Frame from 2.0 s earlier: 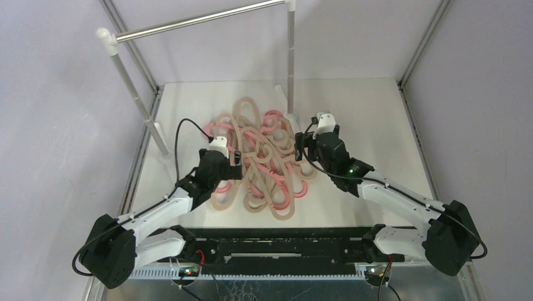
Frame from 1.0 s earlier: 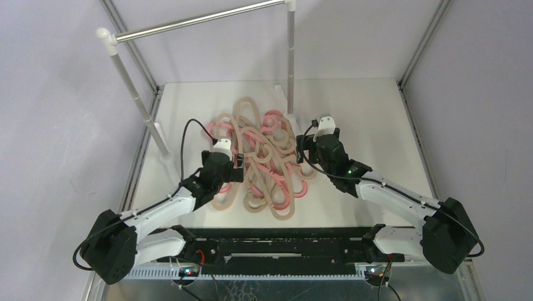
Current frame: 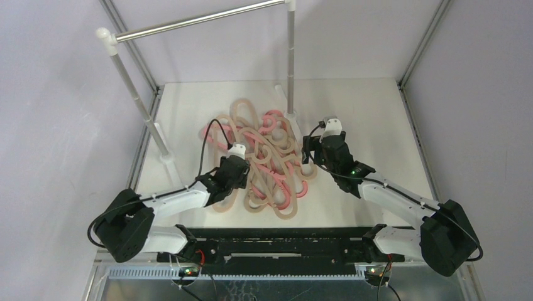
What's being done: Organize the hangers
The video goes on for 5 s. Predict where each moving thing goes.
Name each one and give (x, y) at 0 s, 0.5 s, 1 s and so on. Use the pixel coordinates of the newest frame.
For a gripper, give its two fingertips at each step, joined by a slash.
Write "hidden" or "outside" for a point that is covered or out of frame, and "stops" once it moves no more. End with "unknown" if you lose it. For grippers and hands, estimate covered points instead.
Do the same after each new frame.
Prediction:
beige hanger: (230, 163) (229, 164) (228, 162) (231, 120) (230, 82) (236, 52) (239, 44) (243, 47) (245, 51) (250, 50) (250, 53)
robot's left gripper: (232, 174)/(243, 176) (238, 172)/(245, 173) (239, 173)/(239, 173) (242, 139)/(242, 139) (242, 88)/(242, 88) (249, 63)/(249, 63) (250, 52)/(250, 52) (255, 48)/(258, 44) (263, 60)/(276, 47) (242, 74)/(258, 67) (239, 150)/(255, 147)
robot's right gripper: (304, 149)/(326, 146) (306, 148)/(329, 146) (309, 148)/(332, 146) (309, 148)/(332, 146) (312, 143)/(336, 141) (316, 142)/(340, 141) (319, 140)/(343, 140) (321, 144)/(344, 144) (320, 145)/(343, 145) stops

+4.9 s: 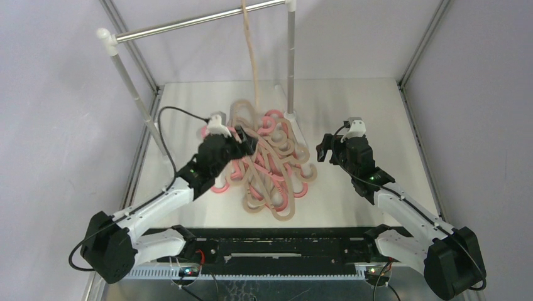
beige hanger: (271, 171) (271, 171) (271, 171) (272, 171) (270, 172) (264, 171) (252, 168) (212, 149) (183, 134) (182, 95) (193, 68)
robot's left gripper: (239, 140)/(256, 137) (255, 163)/(271, 163) (274, 174)/(288, 175) (278, 177)/(290, 178) (280, 182)/(291, 183) (281, 185)/(281, 185) (259, 180)/(260, 180) (215, 156)/(217, 155) (206, 140)/(208, 140) (203, 106)/(204, 105) (216, 79)/(217, 78)

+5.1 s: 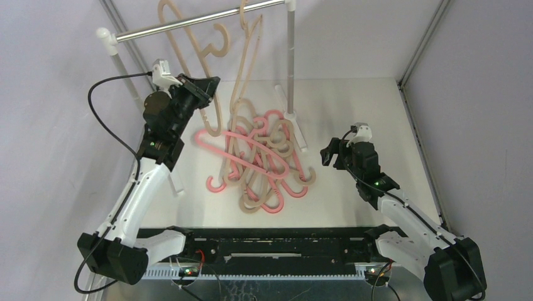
beige hanger: (247, 57) (247, 57) (248, 57) (264, 50) (282, 48) (288, 48) (281, 49) (278, 50) (279, 50) (283, 50) (288, 50)
beige hanger: (195, 65) (203, 47) (219, 42) (239, 40) (262, 38) (270, 45) (269, 49) (268, 50) (274, 50) (277, 50) (279, 52)
robot's left gripper: (216, 78)/(217, 78) (220, 57)/(221, 57) (233, 51)/(234, 50) (255, 47)/(255, 47) (275, 43)/(276, 42) (274, 52)/(279, 47) (255, 66)/(269, 60) (233, 119)/(248, 117) (236, 149)/(246, 146) (238, 153)/(248, 150) (225, 166)/(236, 163)
robot's right gripper: (322, 151)/(341, 152) (324, 150)/(343, 152) (325, 150)/(344, 152) (326, 149)/(345, 151) (328, 148)/(347, 150) (328, 147)/(348, 150) (327, 148)/(348, 150) (324, 150)/(345, 152) (323, 151)/(343, 153) (291, 159)/(305, 155) (280, 166)/(290, 163)

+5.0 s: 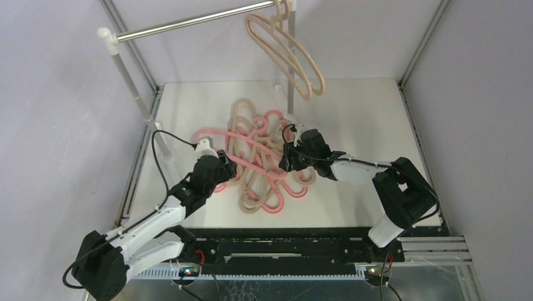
pink hanger: (244, 150) (244, 150) (241, 150) (249, 108) (241, 109) (253, 64) (246, 71) (245, 72) (224, 68) (214, 73) (227, 63)
robot's right gripper: (279, 166)/(289, 162) (278, 167)/(286, 165) (282, 165)/(282, 165) (270, 122)/(270, 122) (263, 119)/(263, 119) (279, 90)/(279, 90) (272, 93)/(272, 93) (276, 99)/(276, 99) (255, 95)/(255, 95) (243, 95)/(243, 95) (261, 92)/(261, 92)

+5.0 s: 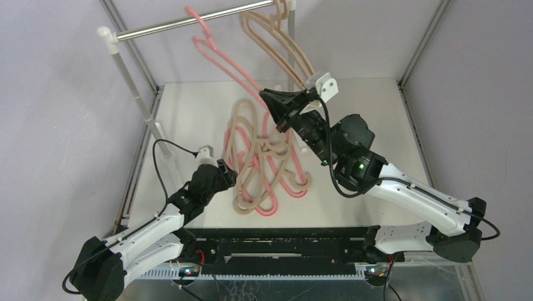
pink hanger: (227, 62) (216, 61) (202, 59) (183, 77) (179, 74) (176, 77) (184, 73) (174, 76) (177, 74) stops
beige hanger: (249, 146) (249, 146) (249, 146) (249, 146) (249, 146) (249, 146) (248, 146) (235, 144) (239, 143) (246, 142) (270, 132)
robot's left gripper: (226, 175)/(236, 173) (226, 174)/(236, 172) (226, 173)/(235, 170) (224, 174)/(238, 171) (225, 175)/(242, 172) (231, 172)/(244, 171) (240, 169)/(248, 170) (243, 171)/(245, 171) (243, 164)/(246, 164) (246, 165)/(248, 165) (271, 163)/(273, 164)
robot's right gripper: (261, 92)/(261, 92) (247, 89)/(247, 89) (229, 82)/(229, 82) (216, 106)/(236, 92) (260, 116)/(286, 104) (297, 145)/(321, 139) (307, 145)/(330, 142) (314, 143)/(335, 141) stops

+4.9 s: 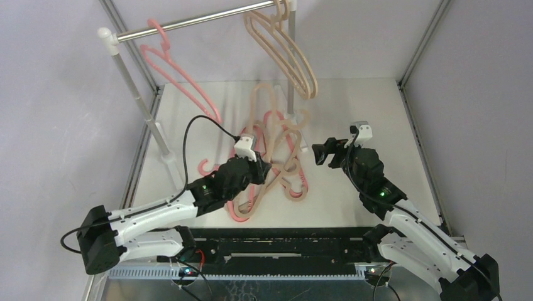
beige hanger: (269, 133) (273, 123) (264, 115) (274, 126) (274, 129) (248, 115) (241, 89) (240, 65) (234, 51) (240, 40) (256, 38)
robot's left gripper: (267, 163)/(270, 164) (274, 158)/(277, 158) (266, 157)/(268, 157) (271, 166)/(273, 167) (270, 172)/(273, 173) (252, 160)/(255, 161) (251, 124)/(254, 124) (260, 102)/(263, 102) (262, 84)/(264, 83) (263, 74)/(266, 73) (279, 74)/(281, 73)
robot's right gripper: (314, 145)/(335, 143) (318, 143)/(338, 142) (319, 143)/(339, 142) (319, 143)/(340, 142) (319, 143)/(340, 142) (318, 143)/(339, 142) (318, 143)/(338, 142) (320, 143)/(340, 142) (321, 143)/(342, 142) (324, 144)/(344, 144) (326, 142)/(347, 143)

